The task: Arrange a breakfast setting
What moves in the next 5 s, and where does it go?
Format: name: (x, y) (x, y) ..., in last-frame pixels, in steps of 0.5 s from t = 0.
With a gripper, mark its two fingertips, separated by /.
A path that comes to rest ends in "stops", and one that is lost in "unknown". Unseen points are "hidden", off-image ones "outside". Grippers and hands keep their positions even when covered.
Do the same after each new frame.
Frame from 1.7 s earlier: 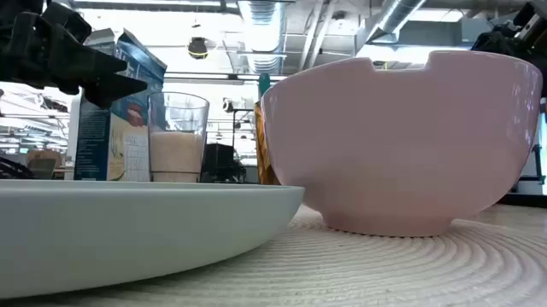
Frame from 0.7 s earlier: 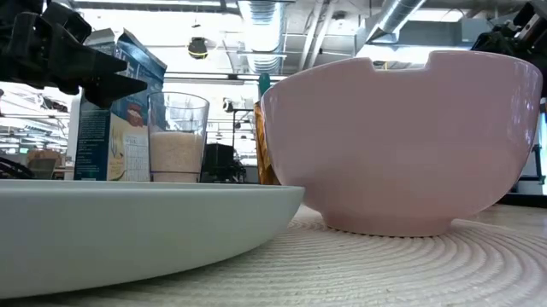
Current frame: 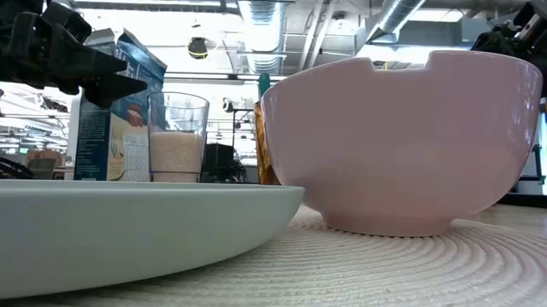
robot's left gripper: (146, 86)/(127, 68) (146, 86)/(127, 68) (146, 86)/(127, 68) (146, 86)/(127, 68) (146, 86)/(127, 68) (146, 86)/(127, 68) (146, 86)/(127, 68) (146, 86)/(127, 68) (147, 86)/(131, 72) (146, 91)/(134, 57) (146, 98)/(139, 62)

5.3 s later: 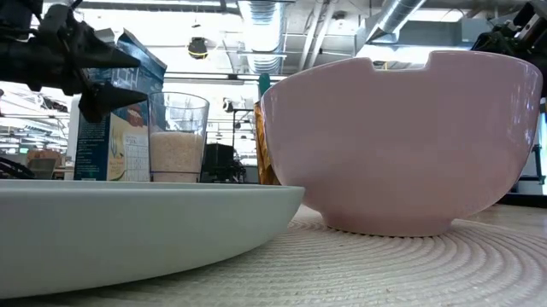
robot's left gripper: (147, 97)/(140, 66) (146, 99)/(145, 69) (145, 99)/(138, 60) (144, 99)/(136, 59) (144, 56)/(120, 5) (141, 39)/outside (124, 4)/outside (117, 45)/outside (101, 90)/(116, 54) (85, 108)/(108, 79) (67, 89)/(92, 70)

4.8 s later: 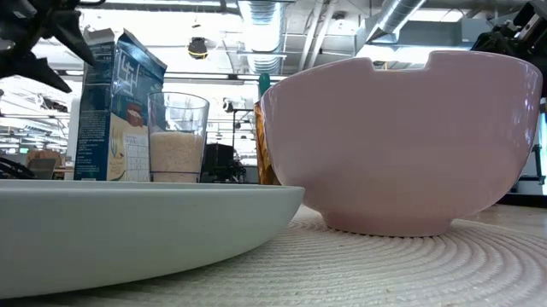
robot's left gripper: (73, 91)/(96, 67) (71, 89)/(99, 73) (73, 88)/(106, 72) (80, 97)/(115, 84) (89, 118)/(125, 107) (89, 117)/(125, 109) (86, 110)/(122, 103) (90, 113)/(127, 109) (89, 108)/(127, 106) (88, 114)/(127, 112) (95, 115)/(123, 113)

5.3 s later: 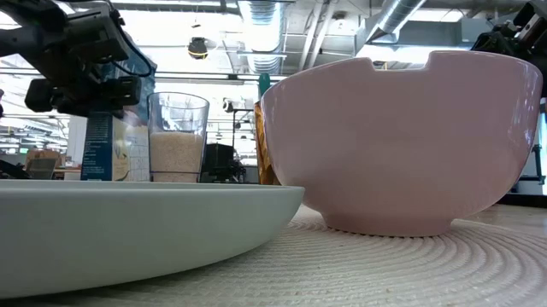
blue cereal box: (119, 118) (122, 116) (125, 115) (121, 109) (116, 106) (125, 103) (134, 100) (145, 91) (163, 61) (174, 12) (174, 0)
robot's left gripper: (101, 116)/(121, 115) (110, 113)/(124, 113) (115, 109)/(127, 110) (110, 99)/(122, 99) (106, 92)/(118, 91) (113, 92)/(124, 90) (117, 93)/(126, 91) (132, 78)/(138, 77) (144, 45)/(148, 44) outside outside

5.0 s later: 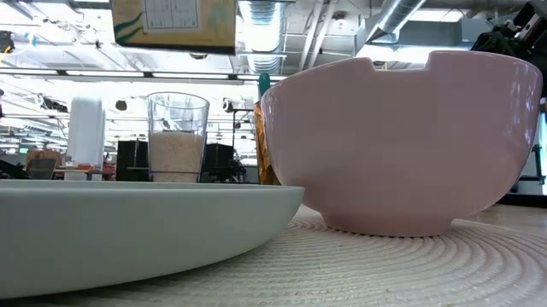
blue cereal box: (174, 0) (181, 0) (193, 0) (202, 0) (177, 0) (143, 0) (140, 0) (144, 0) (158, 0) hidden hidden

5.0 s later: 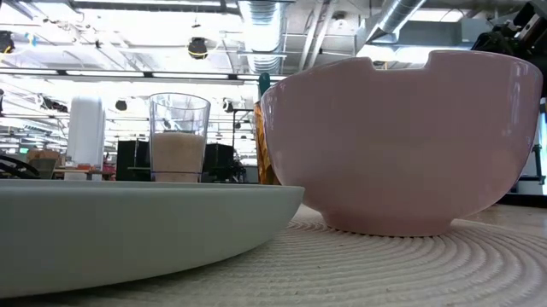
blue cereal box: hidden hidden hidden (252, 0) (266, 0) (261, 0) (269, 0) hidden (282, 0) (282, 0) hidden

